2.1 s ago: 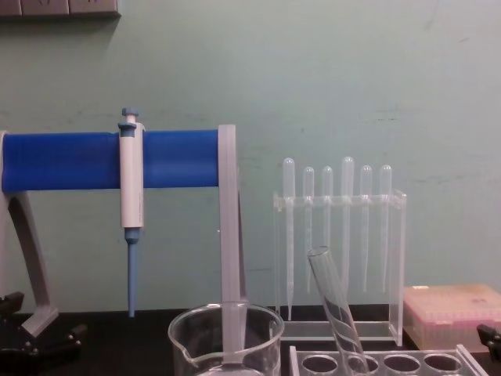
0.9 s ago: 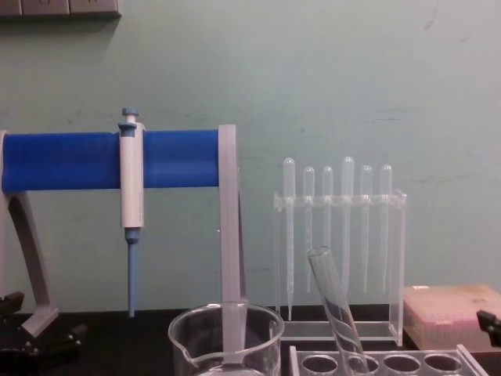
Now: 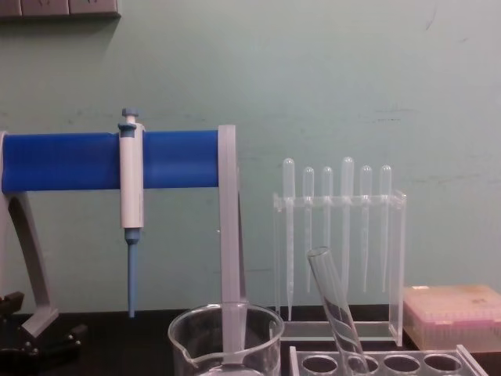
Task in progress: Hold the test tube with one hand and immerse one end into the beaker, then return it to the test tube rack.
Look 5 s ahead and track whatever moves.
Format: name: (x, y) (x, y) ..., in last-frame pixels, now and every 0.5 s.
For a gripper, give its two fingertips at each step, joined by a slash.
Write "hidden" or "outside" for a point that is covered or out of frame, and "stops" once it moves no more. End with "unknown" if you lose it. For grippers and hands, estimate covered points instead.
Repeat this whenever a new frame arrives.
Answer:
glass test tube: (348, 346) (348, 346) (348, 346) (348, 346) (348, 346) (348, 346) (348, 346) (348, 346) (348, 345) (351, 331) (357, 305)
robot's right gripper: outside outside (495, 341)/(499, 289) (433, 360)/(439, 302) (357, 373)/(372, 317) (331, 350)/(350, 305) (318, 317)/(339, 277) (315, 311)/(336, 273) (319, 303)/(332, 280) (326, 295)/(331, 286) (339, 263)/(344, 255)

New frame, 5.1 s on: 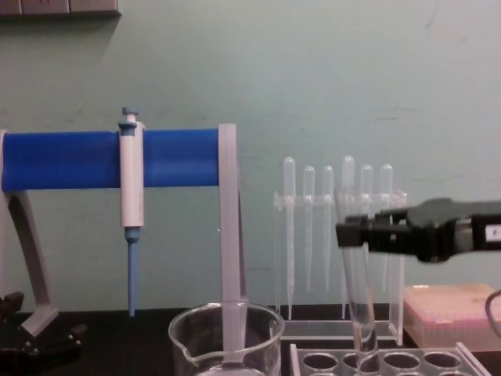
glass test tube: (359, 298) (359, 224) (351, 205) stops
robot's right gripper: (345, 236)/(351, 229) (353, 161)/(360, 157) (344, 141)/(351, 138) stops

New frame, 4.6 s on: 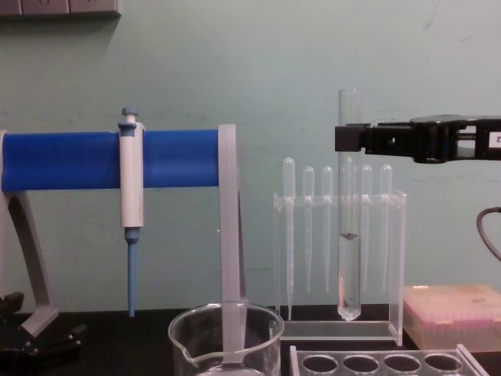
glass test tube: (349, 205) (349, 205) (349, 205) (349, 205) (349, 205) (349, 205) (323, 183) (267, 178) (227, 213) (224, 276) (224, 308)
robot's right gripper: (343, 141)/(350, 138) (343, 141)/(350, 138) (343, 141)/(350, 138) (343, 141)/(350, 138) (343, 141)/(350, 138) (343, 141)/(350, 138) (330, 132)/(338, 130) (243, 78)/(253, 77) (222, 159)/(232, 155) (212, 232)/(222, 225) (211, 251)/(222, 242)

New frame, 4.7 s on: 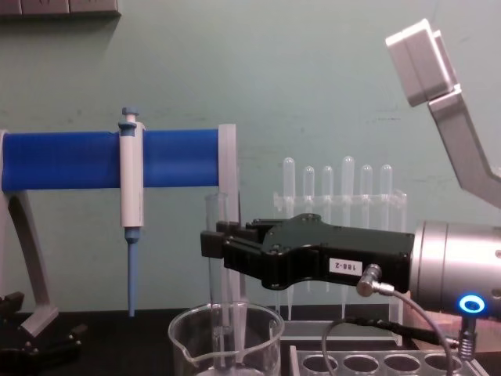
glass test tube: (222, 304) (227, 312) (232, 321) stops
robot's right gripper: (210, 243)/(220, 235) (219, 260)/(230, 251) stops

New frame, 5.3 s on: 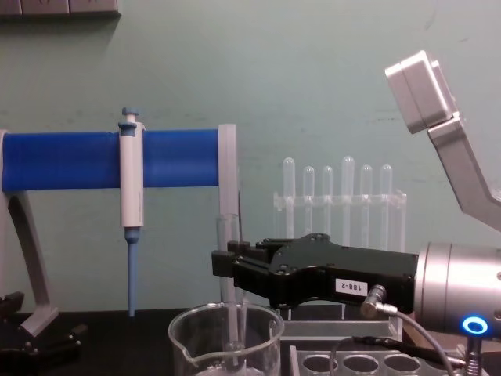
glass test tube: (232, 320) (232, 320) (232, 320) (234, 286) (251, 173) (343, 151) (391, 212) (389, 253) (379, 286) (375, 309) (375, 327)
robot's right gripper: (220, 262)/(231, 254) (220, 262)/(231, 254) (220, 262)/(231, 254) (222, 235)/(233, 227) (241, 103)/(251, 99) (340, 69)/(347, 66) (398, 152)/(404, 146) (387, 194)/(394, 187) (374, 222)/(381, 215) (366, 260)/(374, 252) (365, 265)/(374, 256)

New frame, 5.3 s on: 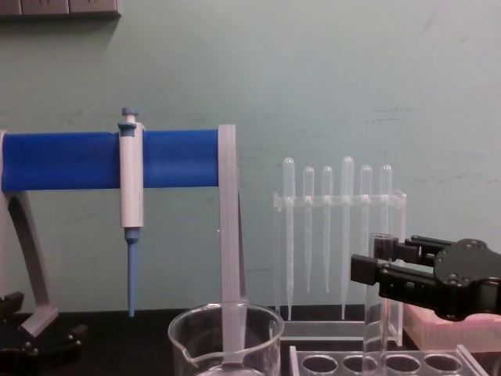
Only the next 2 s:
robot's right gripper: (358, 269)/(376, 249) (362, 223)/(398, 195) (456, 198)/outside (483, 261)/outside (477, 262)/outside

